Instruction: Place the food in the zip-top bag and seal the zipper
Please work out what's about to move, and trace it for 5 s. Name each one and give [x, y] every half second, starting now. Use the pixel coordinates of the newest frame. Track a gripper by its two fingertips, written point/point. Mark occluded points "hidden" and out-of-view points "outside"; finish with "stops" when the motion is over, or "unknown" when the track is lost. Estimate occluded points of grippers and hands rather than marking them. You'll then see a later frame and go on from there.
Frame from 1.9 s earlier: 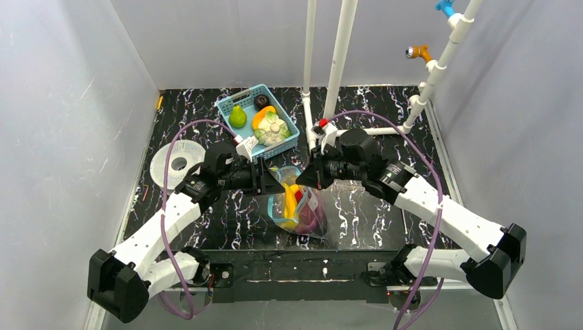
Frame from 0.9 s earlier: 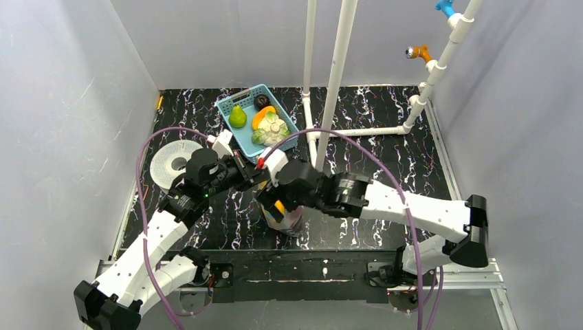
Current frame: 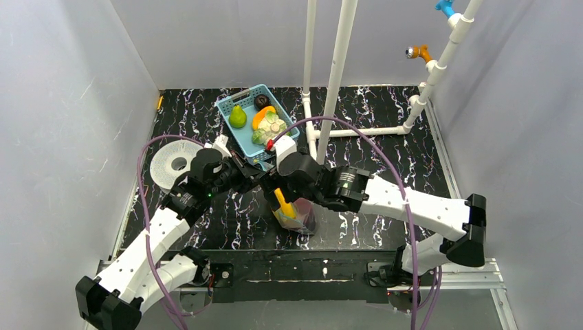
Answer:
clear zip-top bag with blue zipper: [290, 201] [294, 199] [298, 197] [302, 194] [303, 201] [307, 200] [297, 199] [292, 199] [298, 203] [298, 204] [298, 196]
yellow bananas: [284, 206] [287, 204] [290, 202] [292, 200] [291, 210] [300, 214] [294, 211] [292, 208] [299, 212] [297, 216] [289, 209]
purple onion: [302, 213] [305, 208] [308, 202] [312, 197] [310, 204] [314, 203] [308, 201] [304, 201] [308, 203] [307, 206] [300, 199]
purple sweet potato: [308, 220] [311, 217] [313, 214] [316, 211] [315, 222] [322, 217] [315, 212] [311, 209] [314, 212] [313, 215] [306, 214]
robot's left gripper: [271, 172]/[271, 172] [270, 172]/[270, 172] [245, 164]/[265, 158] [260, 163]/[277, 183] [275, 160]/[283, 178] [278, 176]/[278, 177] [277, 183]/[277, 184] [274, 182]/[274, 183] [273, 167]/[280, 191] [284, 173]/[287, 196] [280, 167]/[286, 188]
robot's right gripper: [265, 193]/[290, 176] [277, 186]/[286, 178] [297, 180]/[297, 180] [302, 180]/[302, 180] [303, 185]/[303, 185] [310, 184]/[312, 182] [294, 187]/[302, 170] [289, 180]/[289, 180] [306, 185]/[306, 185] [301, 188]/[301, 188] [299, 180]/[299, 180]

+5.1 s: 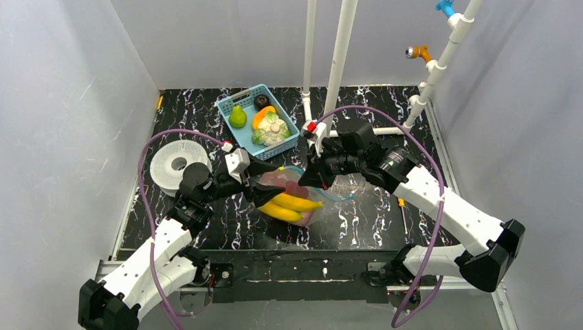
clear zip-top bag with blue zipper: [298, 194] [298, 198] [297, 202] [298, 204] stops
yellow bananas: [288, 207] [286, 209] [287, 213] [289, 215] stops
red apple: [281, 193] [281, 196] [280, 199] [281, 201] stops
purple onion: [299, 198] [300, 201] [299, 205] [300, 206] stops
robot's left gripper: [279, 166]/[285, 186] [280, 170]/[283, 181] [284, 183]/[284, 183] [287, 185]/[287, 185] stops
robot's right gripper: [299, 180]/[299, 180] [296, 183]/[296, 183] [288, 189]/[292, 182] [277, 187]/[280, 177] [279, 183]/[279, 182] [278, 185]/[280, 180] [279, 181]/[279, 181] stops

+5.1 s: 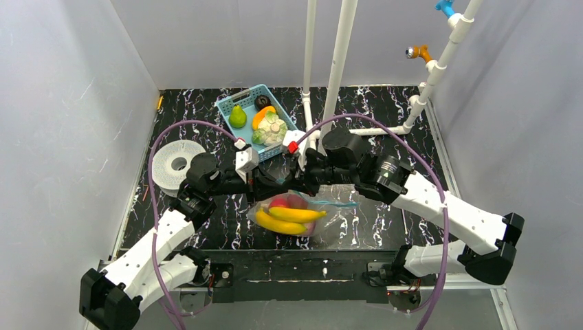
clear zip-top bag with blue zipper: [297, 208] [292, 211] [295, 212] [294, 216] [293, 215] [293, 215] [293, 216] [294, 211] [289, 198] [271, 194] [263, 193]
yellow bananas: [288, 220] [283, 217] [283, 217] [285, 224] [286, 224] [286, 225] [286, 226] [285, 222] [281, 208] [264, 203] [256, 201]
red apple: [280, 206] [277, 205] [277, 206] [274, 215] [274, 215] [274, 215] [274, 216] [275, 211] [280, 196] [266, 192] [260, 191]
purple onion: [300, 211] [295, 213] [295, 214] [294, 218] [294, 218] [294, 218] [294, 219] [295, 214] [295, 202] [281, 199] [275, 199]
purple sweet potato: [307, 225] [302, 227] [302, 230] [304, 231] [304, 231] [304, 231] [304, 231] [305, 227] [302, 219] [289, 215] [283, 214]
robot's left gripper: [288, 186]/[288, 186] [288, 185]/[288, 185] [288, 181]/[288, 189] [290, 184]/[288, 202] [290, 189]/[289, 193] [290, 188]/[290, 192] [290, 189]/[290, 191] [286, 184]/[286, 184] [258, 157]/[258, 157] [225, 152]/[225, 152] [221, 156]/[221, 156]
robot's right gripper: [284, 182]/[284, 181] [293, 185]/[293, 185] [299, 193]/[299, 192] [296, 194]/[296, 193] [293, 193]/[294, 192] [293, 194]/[293, 193] [292, 194]/[292, 193] [291, 191]/[292, 190] [302, 188]/[302, 187] [306, 194]/[307, 194] [305, 198]/[305, 198]

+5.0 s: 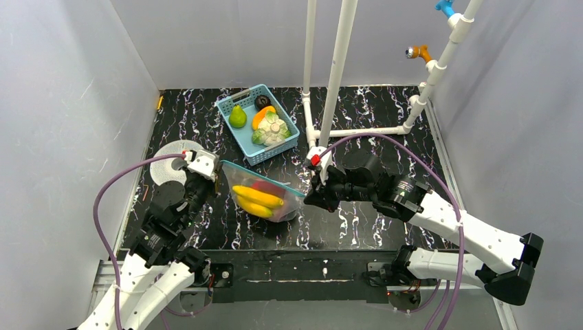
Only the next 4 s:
clear zip-top bag with blue zipper: [263, 192] [260, 203] [268, 207] [282, 204] [288, 208] stops
yellow bananas: [256, 201] [252, 208] [255, 206] [267, 203] stops
red apple: [260, 190] [263, 215] [263, 222] [271, 222] stops
purple onion: [275, 197] [269, 229] [270, 227] [289, 217] stops
purple sweet potato: [283, 212] [281, 232] [279, 226] [285, 234] stops
robot's left gripper: [221, 156]/[221, 156] [192, 149]/[224, 157] [174, 152]/[208, 155] [192, 152]/[223, 158] [195, 151]/[226, 158] [197, 152]/[227, 160] [197, 152]/[227, 160] [142, 128]/[184, 133] [130, 128]/[174, 132]
robot's right gripper: [305, 197]/[306, 197] [282, 210]/[282, 210] [262, 198]/[262, 198] [323, 197]/[324, 197] [328, 205]/[328, 205] [323, 199]/[326, 200] [341, 173]/[367, 174] [391, 145]/[423, 144] [424, 141]/[458, 144]

